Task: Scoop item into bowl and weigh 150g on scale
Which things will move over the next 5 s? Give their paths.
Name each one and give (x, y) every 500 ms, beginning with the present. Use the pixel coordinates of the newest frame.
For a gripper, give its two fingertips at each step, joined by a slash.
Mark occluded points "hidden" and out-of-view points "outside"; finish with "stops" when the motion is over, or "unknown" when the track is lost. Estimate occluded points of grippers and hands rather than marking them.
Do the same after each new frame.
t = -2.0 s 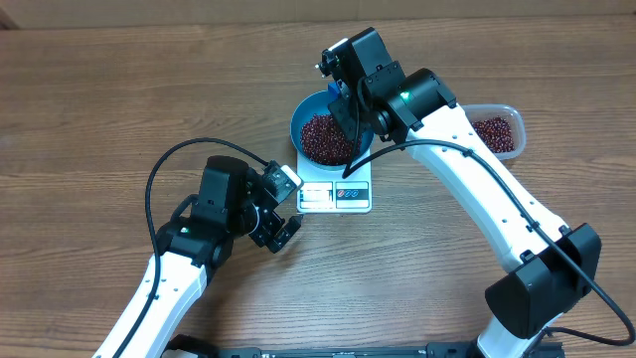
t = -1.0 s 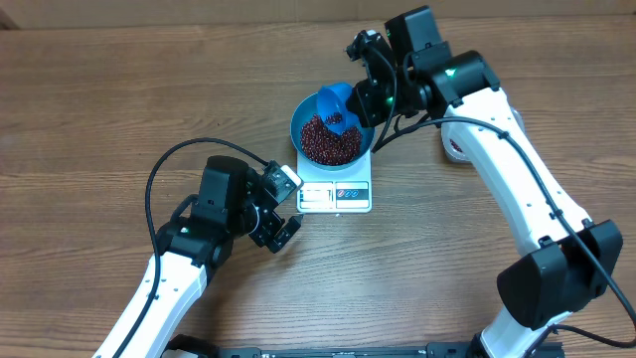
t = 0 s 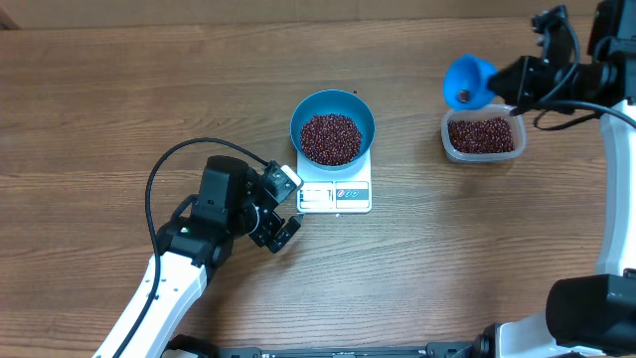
blue plastic scoop: (477, 82) (519, 112) hidden hidden (358, 87) (343, 111) hidden hidden hidden (341, 130) (349, 118)
robot's right gripper: (494, 86)/(494, 86) (518, 105)/(518, 105) (516, 102)/(516, 102) (460, 58)/(460, 58) (360, 95)/(360, 95) (345, 111)/(345, 111) (344, 110)/(344, 110) (344, 120)/(344, 120) (334, 129)/(334, 129) (336, 128)/(336, 128) (343, 124)/(343, 124)

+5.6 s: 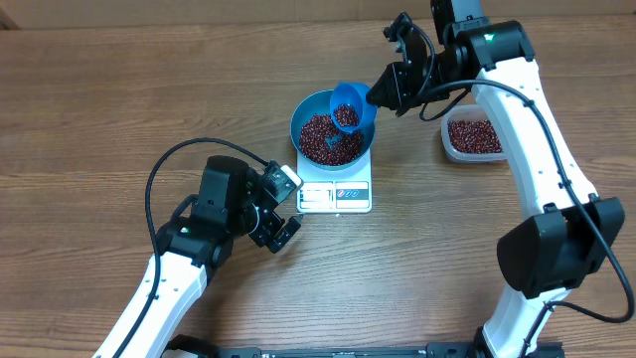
robot's right gripper: (372, 99)/(372, 99) (373, 96)/(373, 96) (367, 100)/(367, 100) (368, 99)/(368, 99) (357, 105)/(357, 105) (361, 100)/(361, 100) stops

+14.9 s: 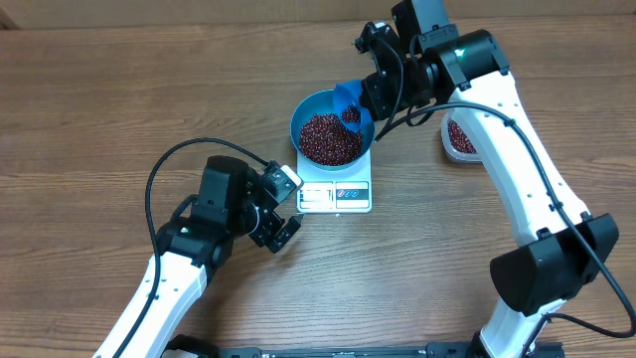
blue plastic scoop: (359, 104) (358, 104) (355, 104) (410, 81) (479, 78) (502, 92) (526, 107) (523, 109) (506, 108) (516, 109) (481, 156)
robot's right gripper: (366, 101)/(366, 101) (366, 101)/(366, 101) (367, 100)/(367, 100) (429, 77)/(429, 77) (503, 81)/(503, 81) (534, 106)/(534, 106) (524, 103)/(524, 103) (523, 101)/(523, 101) (502, 101)/(502, 101) (518, 102)/(518, 102) (494, 158)/(494, 158)

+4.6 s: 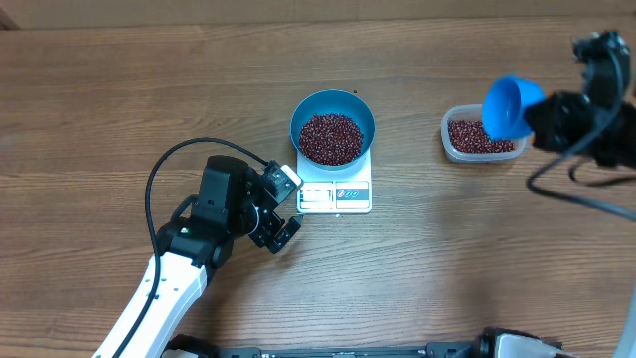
blue plastic scoop: (520, 109) (471, 168) (454, 193) (461, 204) (466, 205) (470, 206) (475, 208) (480, 209) (479, 210) stops
robot's right gripper: (529, 118)/(529, 118) (486, 168)/(486, 168) (465, 190)/(465, 190) (472, 198)/(472, 198) (470, 195)/(482, 201) (475, 195)/(500, 208) (487, 193)/(524, 215) (495, 185)/(537, 213) (502, 159)/(544, 187) (500, 123)/(555, 140) (495, 178)/(554, 190)

